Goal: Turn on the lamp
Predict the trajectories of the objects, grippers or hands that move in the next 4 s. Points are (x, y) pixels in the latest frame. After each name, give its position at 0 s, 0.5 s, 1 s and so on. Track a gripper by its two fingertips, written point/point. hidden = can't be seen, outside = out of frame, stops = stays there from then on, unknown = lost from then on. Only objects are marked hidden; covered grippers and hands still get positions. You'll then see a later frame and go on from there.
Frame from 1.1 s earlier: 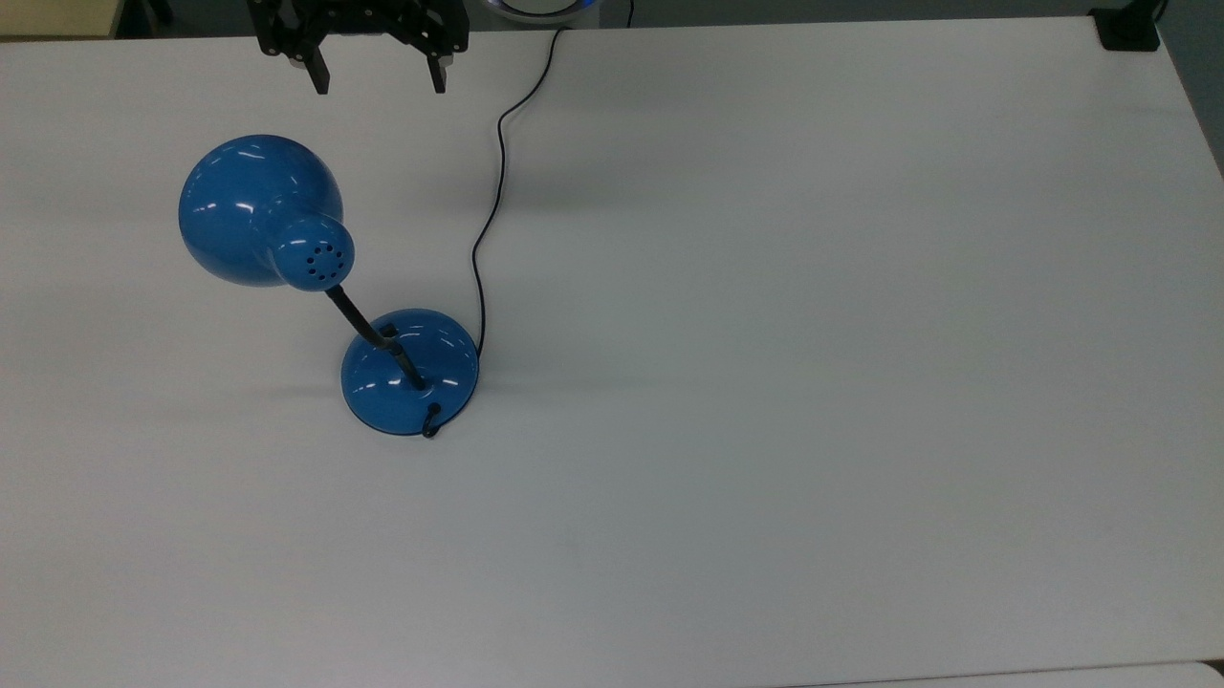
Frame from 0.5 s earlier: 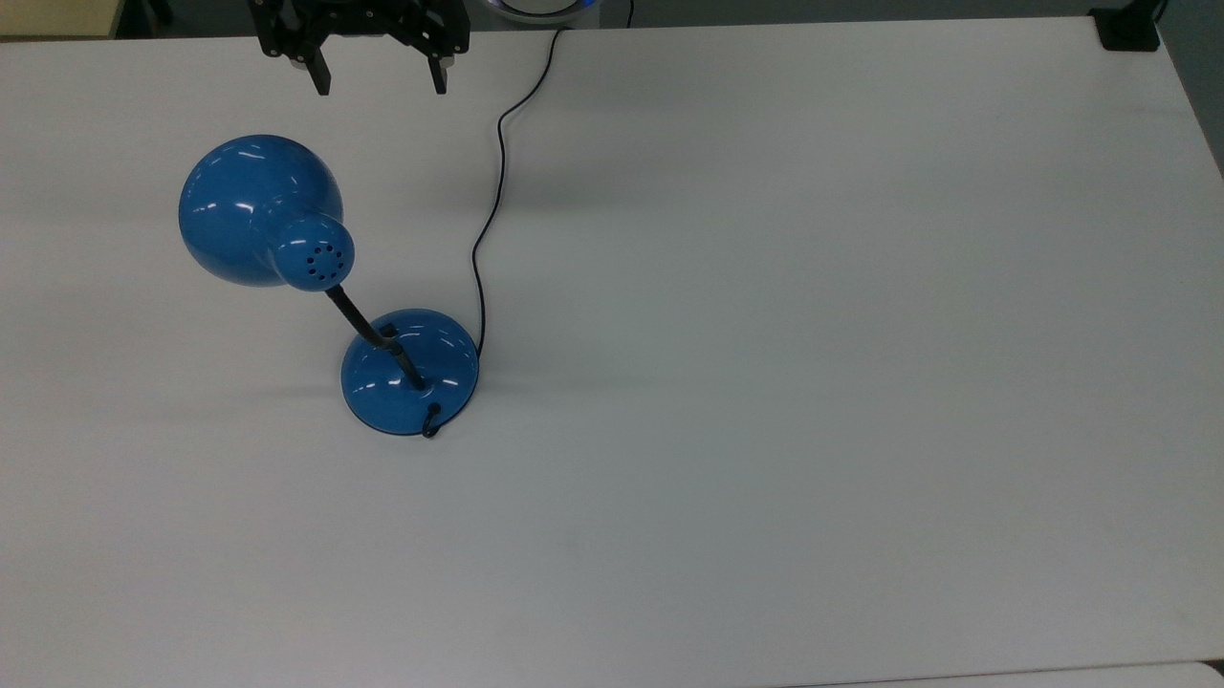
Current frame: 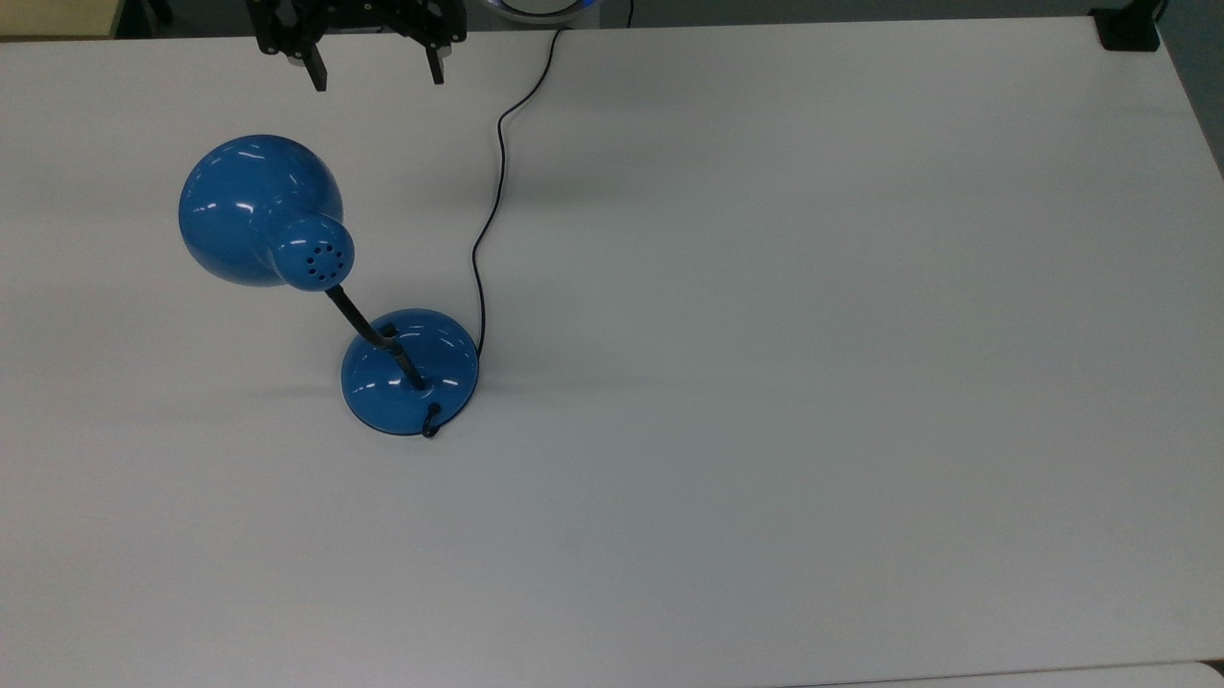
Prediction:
gripper: (327, 85)/(434, 76) (276, 94)/(371, 57) (334, 180)/(377, 165) (358, 252)/(359, 252) (370, 296)/(371, 296) (389, 326)/(390, 326) (393, 334)/(394, 334) (395, 331)/(395, 331) (384, 176)/(388, 175)

